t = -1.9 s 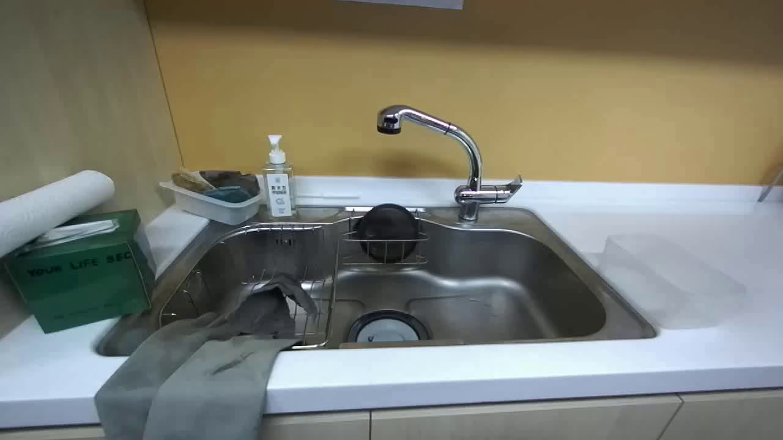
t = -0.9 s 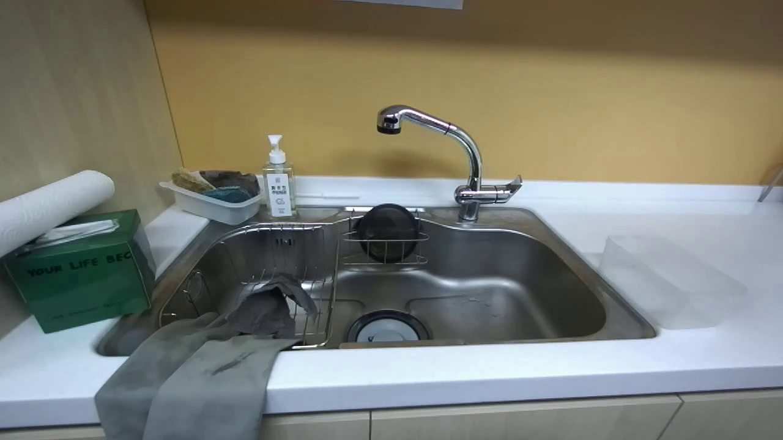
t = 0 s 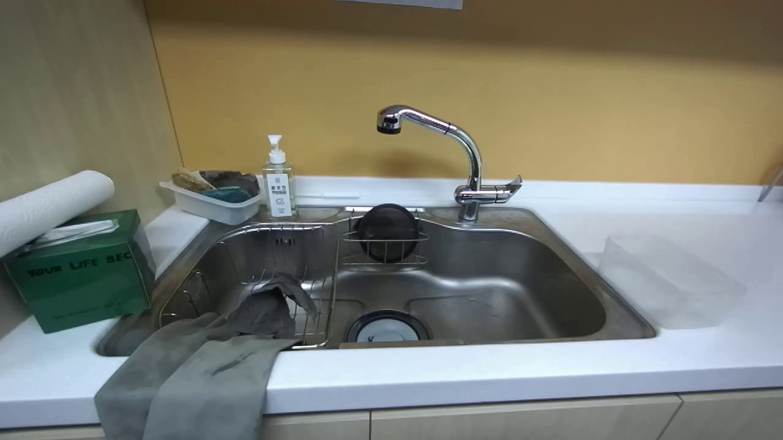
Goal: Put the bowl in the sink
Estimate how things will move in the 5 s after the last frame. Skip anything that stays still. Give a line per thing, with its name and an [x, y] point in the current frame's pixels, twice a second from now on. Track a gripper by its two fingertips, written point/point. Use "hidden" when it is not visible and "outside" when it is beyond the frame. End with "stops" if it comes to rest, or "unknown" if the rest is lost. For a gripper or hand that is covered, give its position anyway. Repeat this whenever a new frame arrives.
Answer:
clear plastic container: [672, 282] [672, 282] [672, 282] [672, 282] [672, 282] [672, 282] [672, 282] [660, 280] [634, 260] [603, 253] [566, 284]
gripper: outside outside [766, 198]/[708, 203] [712, 225]/[663, 233] [697, 230]/[650, 239] [680, 264]/[636, 272] [653, 272]/[627, 276] [630, 268]/[627, 269] [608, 248]/[605, 248] [573, 244]/[571, 245] [536, 276]/[533, 278]

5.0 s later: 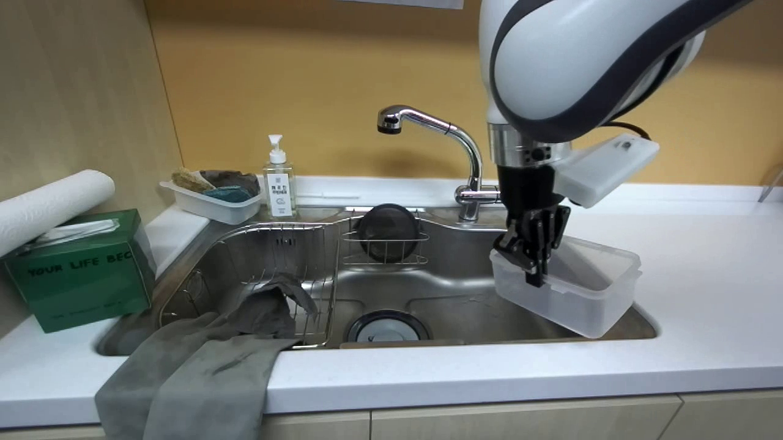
clear plastic container: [566, 284] [538, 270] [509, 254] [488, 242] [483, 248] [479, 253] [485, 270] [491, 287] [495, 299] [497, 304] [499, 307]
gripper: [536, 276]/[533, 278] [495, 259]/[492, 260] [490, 248]/[488, 249] [458, 228]/[455, 229] [448, 225]/[446, 226] [458, 245]/[456, 245] [461, 267]/[459, 268] [470, 283]/[468, 284] [475, 295]/[474, 296] [476, 298]/[474, 299] [478, 303]/[477, 303]

